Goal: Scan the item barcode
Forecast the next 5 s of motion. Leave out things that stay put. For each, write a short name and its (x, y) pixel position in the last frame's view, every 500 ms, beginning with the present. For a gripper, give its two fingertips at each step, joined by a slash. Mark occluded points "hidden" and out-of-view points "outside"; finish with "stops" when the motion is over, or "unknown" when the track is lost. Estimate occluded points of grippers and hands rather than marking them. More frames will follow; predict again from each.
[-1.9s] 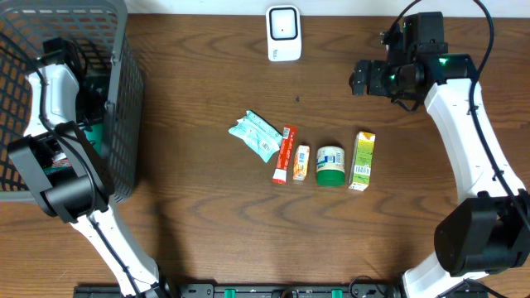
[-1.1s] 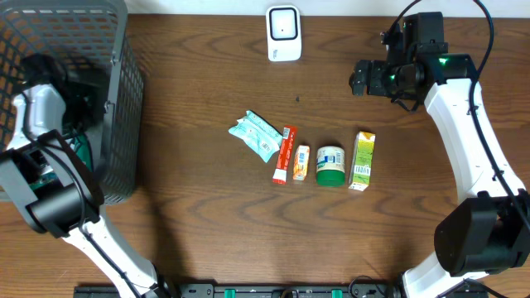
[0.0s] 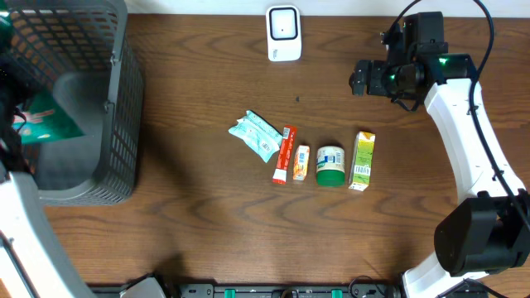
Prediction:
green 3M package: (37, 108) (141, 108) (242, 111) (255, 126) (261, 140) (266, 152) (269, 157) stops
grey plastic basket: (70, 102) (70, 102) (70, 102) (70, 102) (70, 102) (70, 102) (69, 102) (64, 102) (54, 104) stops
robot's left gripper: (13, 56)/(15, 55) (112, 62)/(114, 61) (248, 102)/(248, 102) (274, 121)/(274, 120) (270, 129)/(271, 128) (243, 125)/(257, 124) (161, 88)/(193, 89) (109, 89)/(143, 82) (127, 90)/(159, 80) (140, 99)/(175, 88) (140, 99)/(176, 88)

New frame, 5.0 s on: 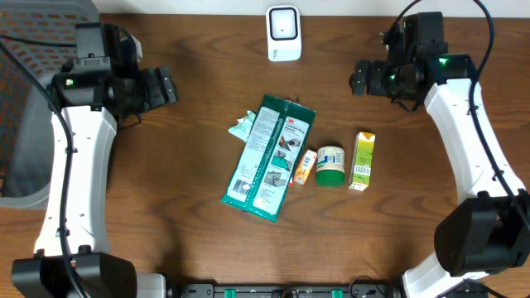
robot's right gripper: (351, 81)/(390, 85) (351, 81)/(390, 85) (351, 81)/(390, 85) (351, 81)/(390, 85) (351, 81)/(390, 85) (353, 89)/(377, 92) (357, 111)/(394, 116) (361, 126)/(386, 129) (323, 153)/(358, 155) (315, 157)/(343, 159) (316, 160)/(342, 163)

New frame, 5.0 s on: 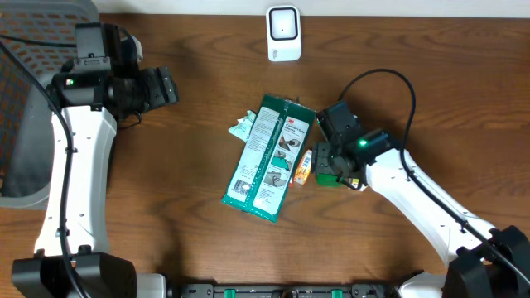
small orange tissue pack: (305, 166) (305, 166) (305, 166) (304, 167) (304, 168) (304, 154) (305, 132) (312, 111) (302, 91) (296, 80) (285, 82)
robot's left gripper: (140, 99)/(176, 88) (140, 99)/(176, 88) (140, 99)/(176, 88) (140, 99)/(176, 88) (140, 99)/(176, 88) (140, 99)/(176, 88) (140, 99)/(176, 88) (150, 90)/(184, 79) (260, 70)/(269, 80) (287, 73)/(291, 86) (289, 75)/(292, 84)
robot's right gripper: (316, 160)/(342, 163) (296, 152)/(322, 155) (287, 162)/(308, 164) (290, 167)/(309, 169) (294, 166)/(309, 167) (300, 169)/(306, 170) (305, 138)/(305, 138) (318, 117)/(318, 117) (311, 98)/(311, 98) (305, 90)/(305, 90) (296, 88)/(296, 88)

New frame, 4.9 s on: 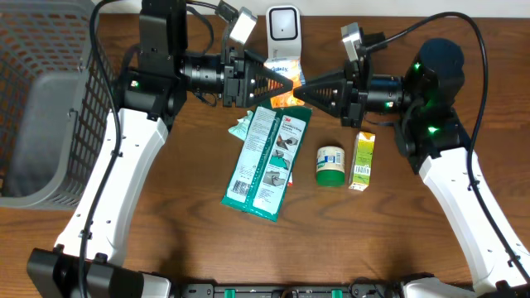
small orange tissue pack: (285, 83) (286, 77) (286, 74) (276, 67) (249, 53) (222, 38) hidden hidden hidden hidden hidden
robot's left gripper: (289, 75)/(292, 84) (289, 74)/(291, 84) (289, 75)/(291, 82) (289, 75)/(291, 82) (287, 69)/(288, 70) (231, 51)/(236, 51) (227, 45)/(232, 45) (275, 26)/(279, 27) (277, 18)/(281, 19) (278, 16)/(282, 18) (279, 22)/(282, 25)
robot's right gripper: (296, 91)/(296, 91) (296, 83)/(296, 83) (297, 83)/(297, 82) (299, 81)/(299, 81) (307, 90)/(313, 74) (330, 93)/(341, 98) (358, 107)/(391, 115) (354, 120)/(396, 129) stops

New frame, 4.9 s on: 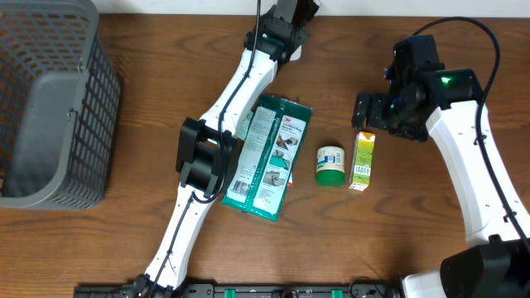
small orange tissue pack: hidden hidden hidden (330, 55) (437, 119) (484, 185) hidden hidden hidden hidden (469, 202)
robot's left gripper: (281, 20)/(284, 23) (278, 24)/(281, 26) (289, 33)/(293, 35) (327, 55)/(332, 56) (434, 119)/(438, 121) (474, 189)/(477, 193) (473, 198)/(475, 202) (477, 188)/(478, 193) (464, 173)/(474, 206) (457, 150)/(471, 186) (294, 71)/(331, 89)
robot's right gripper: (354, 120)/(396, 129) (354, 120)/(396, 129) (354, 120)/(397, 129) (375, 106)/(417, 121) (511, 110)/outside stops

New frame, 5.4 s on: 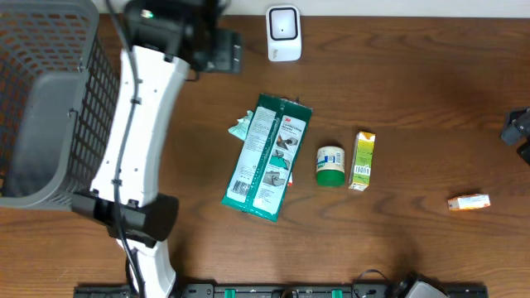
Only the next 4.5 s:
robot's left gripper: (191, 57)/(232, 59) (144, 71)/(185, 65) (140, 74)/(181, 67) stops
robot's right gripper: (512, 113)/outside (512, 113)/outside (512, 111)/outside (427, 121)/(456, 139) (306, 150)/(337, 154) (275, 180)/(306, 177) (292, 176)/(322, 175) (310, 168)/(343, 171) (311, 184)/(342, 187) (315, 173)/(348, 176)

